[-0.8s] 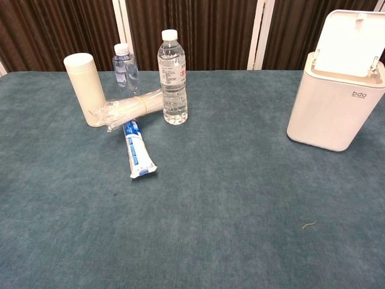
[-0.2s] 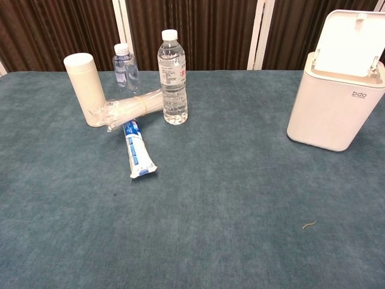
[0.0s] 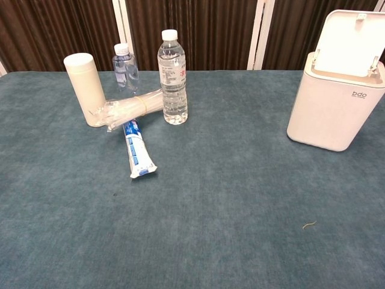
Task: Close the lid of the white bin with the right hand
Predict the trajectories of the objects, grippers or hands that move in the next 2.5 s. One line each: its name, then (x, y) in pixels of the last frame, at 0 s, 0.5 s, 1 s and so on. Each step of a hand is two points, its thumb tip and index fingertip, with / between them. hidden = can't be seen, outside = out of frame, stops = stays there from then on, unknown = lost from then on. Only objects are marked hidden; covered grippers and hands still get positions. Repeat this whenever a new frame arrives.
white bin with hinged lid: (338, 83) (338, 83) (338, 84) (334, 100) stops
right robot hand: outside (379, 22)/(376, 0) (383, 27)/(365, 3) (381, 82)/(346, 74) (384, 35)/(348, 31) outside

